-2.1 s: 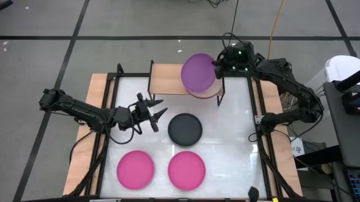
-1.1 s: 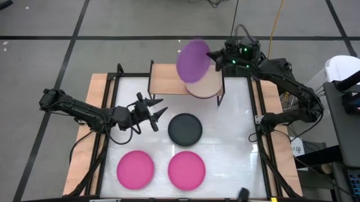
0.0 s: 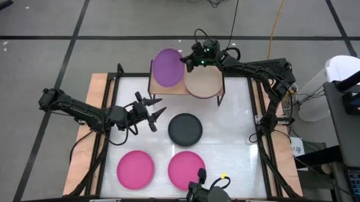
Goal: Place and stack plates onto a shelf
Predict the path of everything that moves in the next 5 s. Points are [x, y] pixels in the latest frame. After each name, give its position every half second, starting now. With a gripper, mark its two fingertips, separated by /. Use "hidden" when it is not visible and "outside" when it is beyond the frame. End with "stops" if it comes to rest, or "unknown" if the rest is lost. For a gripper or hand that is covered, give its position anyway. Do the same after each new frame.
robot's left gripper: [162, 99]/[166, 107] [162, 99]/[166, 107] [163, 99]/[166, 107] [163, 99]/[166, 107] [163, 99]/[167, 108] [166, 106]/[169, 115] [179, 120]/[179, 129] [181, 132]/[179, 140] [177, 133]/[175, 141] [176, 136]/[173, 143] [175, 136]/[174, 140]
robot's right gripper: [180, 59]/[180, 59] [182, 59]/[182, 59] [184, 59]/[184, 59] [183, 60]/[184, 59] [183, 54]/[185, 51] [208, 70]/[208, 66] [213, 103]/[212, 98] [211, 120]/[210, 116] stops

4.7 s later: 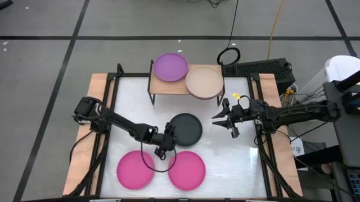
purple plate: [171, 67] [171, 67] [171, 67] [171, 67] [171, 67] [171, 67] [171, 69] [169, 73] [169, 74] hidden hidden
black plate: [185, 130] [184, 123] [179, 95] [175, 67] [171, 59] [170, 64] [171, 69] [170, 73] stops
robot's left gripper: [176, 137]/[173, 144] [176, 137]/[175, 137] [169, 120]/[169, 121] [164, 80]/[164, 81] [166, 72]/[166, 72] [165, 79]/[165, 79] [165, 85]/[164, 85] [163, 89]/[163, 90] [162, 88]/[162, 89] [163, 80]/[163, 85] [161, 83]/[162, 89]
robot's right gripper: [212, 122]/[211, 118] [212, 122]/[211, 118] [218, 124]/[216, 120] [220, 124]/[218, 120] [219, 125]/[217, 121] stops

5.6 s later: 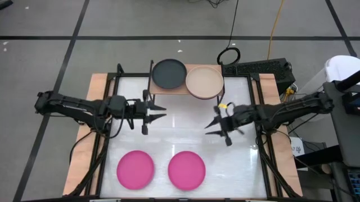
pink plate: [187, 171] [187, 170] [187, 170] [187, 168] [187, 168] [187, 168] [186, 162] [185, 154] [179, 119] [171, 72] [165, 71]
robot's right gripper: [206, 133]/[204, 128] [203, 151]/[200, 145] [201, 160]/[196, 153] [202, 160]/[197, 154] [207, 159]/[202, 153] [207, 165]/[201, 161] [205, 165]/[200, 163] [201, 161]/[201, 161] [191, 135]/[191, 135] [179, 94]/[179, 94] [174, 87]/[174, 87]

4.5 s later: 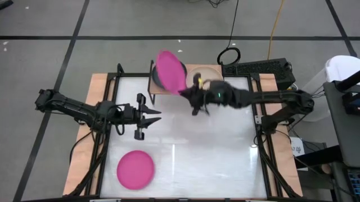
robot's left gripper: [161, 113]/[161, 118] [162, 113]/[162, 118] [162, 113]/[162, 118] [162, 113]/[162, 118] [162, 114]/[162, 119] [163, 113]/[163, 118] [163, 114]/[163, 118] [168, 117]/[168, 122] [168, 130]/[167, 134] [152, 144]/[151, 148] [147, 151]/[145, 155]
robot's right gripper: [179, 94]/[179, 94] [174, 87]/[174, 87] [175, 85]/[175, 85] [176, 82]/[176, 82] [178, 80]/[178, 78] [177, 82]/[178, 77] [184, 87]/[184, 82] [206, 118]/[205, 112] [214, 126]/[213, 121] stops

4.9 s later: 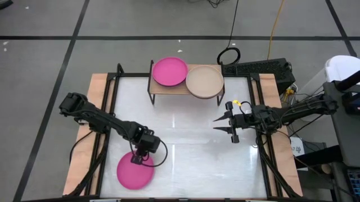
pink plate: [136, 170] [136, 170] [136, 170] [144, 166] [163, 123] [172, 88] [171, 74] [170, 67] [170, 68] stops
robot's left gripper: [148, 150]/[146, 154] [148, 153]/[146, 156] [147, 153]/[146, 156] [150, 153]/[150, 153] [163, 113]/[163, 113] [159, 57]/[159, 57] [158, 55]/[158, 55] [155, 57]/[157, 58] [155, 54]/[158, 57] [154, 58]/[155, 60] [151, 81]/[151, 81]
robot's right gripper: [213, 127]/[212, 122] [213, 127]/[212, 122] [213, 127]/[212, 122] [213, 127]/[212, 122] [213, 127]/[212, 122] [213, 127]/[212, 121] [213, 127]/[212, 121] [213, 127]/[212, 121] [213, 127]/[212, 121] [218, 125]/[217, 120] [228, 121]/[227, 115]

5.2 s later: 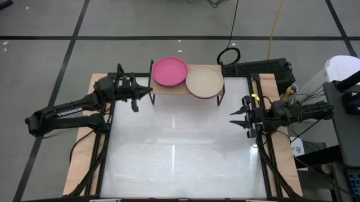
robot's left gripper: [153, 88]/[153, 88] [145, 94]/[145, 94] [140, 100]/[140, 100] [140, 103]/[140, 103] [140, 103]/[140, 103] [141, 105]/[141, 105] stops
robot's right gripper: [230, 121]/[229, 115] [236, 120]/[235, 115] [238, 120]/[237, 115] [236, 119]/[236, 116] [234, 119]/[234, 119] [231, 121]/[231, 121] [227, 123]/[227, 123] stops

